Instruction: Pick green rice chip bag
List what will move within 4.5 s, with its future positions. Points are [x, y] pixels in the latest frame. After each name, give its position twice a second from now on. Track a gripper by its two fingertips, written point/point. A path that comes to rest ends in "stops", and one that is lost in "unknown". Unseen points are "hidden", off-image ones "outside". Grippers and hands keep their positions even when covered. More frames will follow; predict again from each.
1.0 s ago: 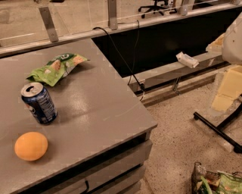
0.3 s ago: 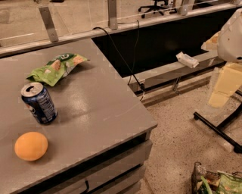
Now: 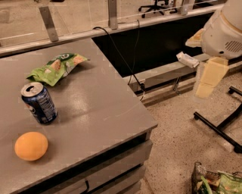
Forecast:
robot gripper: [186, 44]/[199, 102] [152, 34]/[171, 84] [123, 27]/[149, 74] [93, 29]/[122, 73] [63, 31]/[95, 71] [45, 38]/[78, 76] [39, 45]/[71, 82] [43, 55]/[66, 82] [48, 65]/[60, 81] [49, 66]/[59, 80]

